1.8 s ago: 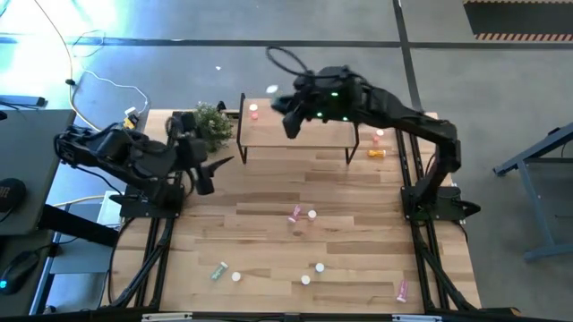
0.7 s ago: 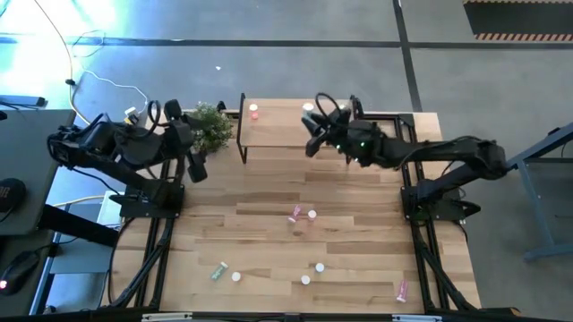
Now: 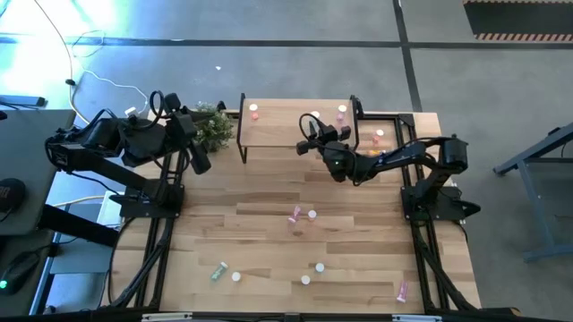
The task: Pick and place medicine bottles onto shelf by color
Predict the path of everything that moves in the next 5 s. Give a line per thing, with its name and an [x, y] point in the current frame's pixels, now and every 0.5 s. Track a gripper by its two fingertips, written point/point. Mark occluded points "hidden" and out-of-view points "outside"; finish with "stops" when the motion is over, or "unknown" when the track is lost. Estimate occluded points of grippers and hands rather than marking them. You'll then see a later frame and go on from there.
robot's left gripper: [216, 115]/[225, 132] [214, 110]/[223, 127] [211, 101]/[221, 117] stops
robot's right gripper: [310, 122]/[315, 120] [313, 121]/[318, 120] [315, 117]/[320, 116] [317, 112]/[322, 111] [315, 114]/[320, 113] [315, 114]/[319, 113] [314, 115]/[319, 114] [312, 118]/[319, 116] [311, 118]/[319, 116] [314, 119]/[322, 117] [311, 123]/[319, 121]

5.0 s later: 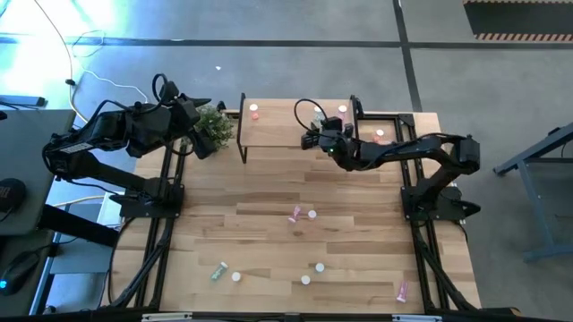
salmon pink medicine bottle with white cap: [312, 216] [312, 216] [312, 216] [312, 216] [312, 216] [312, 216] [312, 216] [312, 216] [312, 216] [312, 215] [302, 208]
robot's left gripper: [212, 101]/[222, 117] [219, 110]/[226, 127] [228, 139]/[231, 155] [239, 173]/[240, 188] [240, 188]/[240, 203] [243, 186]/[245, 201] stops
robot's right gripper: [311, 123]/[319, 121] [320, 119]/[327, 116] [332, 117]/[338, 111] [347, 158]/[352, 151] [348, 188]/[353, 178] [332, 212]/[333, 201] [320, 216]/[321, 204] [313, 220]/[314, 208] [308, 222]/[309, 211] [309, 218]/[310, 213] [300, 214]/[300, 208]

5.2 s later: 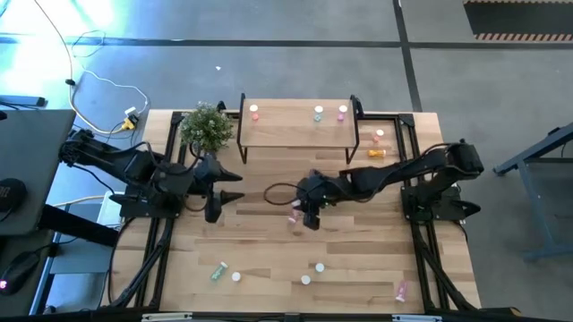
salmon pink medicine bottle with white cap: [297, 205] [285, 168] [283, 124] [269, 115] [260, 128] [257, 133] [256, 133] [256, 133] [255, 135] hidden hidden
robot's left gripper: [243, 180]/[245, 195] [238, 168]/[241, 183] [237, 150]/[242, 163] stops
robot's right gripper: [293, 206]/[294, 200] [277, 167]/[279, 161] [277, 123]/[279, 117] [263, 113]/[264, 106] [256, 132]/[256, 126] [252, 136]/[252, 130] [254, 136]/[254, 130] [253, 135]/[253, 129] [251, 138]/[252, 132] [252, 137]/[253, 130] [253, 136]/[254, 127]

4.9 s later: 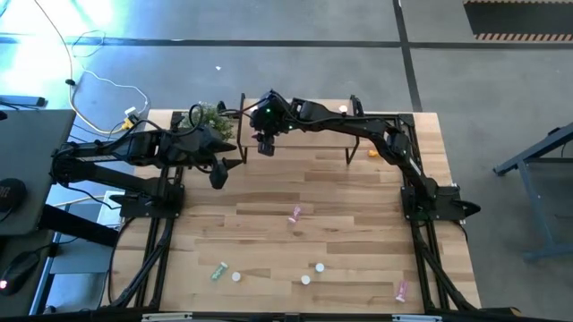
salmon pink medicine bottle with white cap: hidden hidden [269, 137] [269, 137] [269, 137] [269, 137] [269, 138] [270, 138] [271, 133] [271, 126] [264, 123]
robot's left gripper: [237, 149]/[242, 161] [237, 149]/[242, 161] [243, 143]/[247, 157] [257, 140]/[258, 153] [265, 130]/[268, 144] [269, 132]/[271, 144] [271, 134]/[273, 145] [271, 137]/[272, 143] [272, 135]/[273, 141] [274, 126]/[276, 132] [267, 121]/[270, 126]
robot's right gripper: [253, 137]/[254, 128] [257, 133]/[259, 124] [262, 114]/[267, 105] [285, 91]/[292, 82] [296, 80]/[304, 72] [303, 74]/[311, 67] stops

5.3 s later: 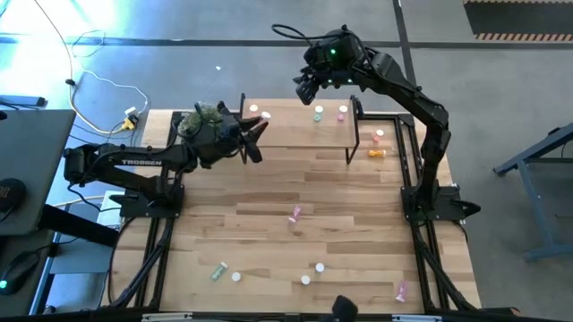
salmon pink medicine bottle with white cap: [261, 122] [259, 119] [258, 117] [257, 115] [257, 115] [257, 115] [258, 112] [259, 110] [260, 103] [259, 107] hidden
robot's left gripper: [264, 117]/[268, 122] [261, 110]/[265, 115] [260, 108]/[265, 113] [262, 109]/[266, 114] [262, 110]/[266, 115] [263, 110]/[266, 116] [262, 110]/[267, 116] [257, 105]/[267, 116] [246, 108]/[256, 119] [234, 121]/[241, 131] [229, 125]/[236, 135]
robot's right gripper: [293, 81]/[300, 73] [279, 84]/[283, 78] [270, 90]/[275, 82] [261, 106]/[268, 97] [257, 114]/[263, 106] [258, 113]/[261, 109] [258, 113]/[261, 109] [259, 111]/[262, 107] [261, 100]/[264, 96] [254, 107]/[257, 102] [254, 130]/[255, 124]

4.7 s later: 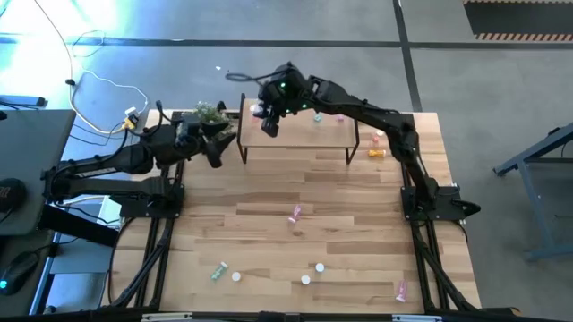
salmon pink medicine bottle with white cap: [258, 113] hidden hidden hidden hidden hidden hidden hidden [255, 125] stops
robot's left gripper: [230, 124]/[237, 134] [229, 125]/[236, 134] [229, 125]/[236, 134] [229, 124]/[236, 134] [229, 124]/[236, 134] [229, 124]/[236, 134] [229, 124]/[236, 134] [229, 124]/[236, 134] [229, 125]/[236, 135] [236, 146]/[239, 158] [234, 170]/[233, 182]
robot's right gripper: [254, 116]/[256, 111] [253, 135]/[253, 129] [251, 133]/[251, 127] [252, 132]/[252, 126] [252, 132]/[252, 125] [251, 131]/[252, 120] [251, 128]/[252, 118] [250, 127]/[252, 116] [253, 118]/[257, 107] [267, 118]/[273, 109] [269, 141]/[274, 132]

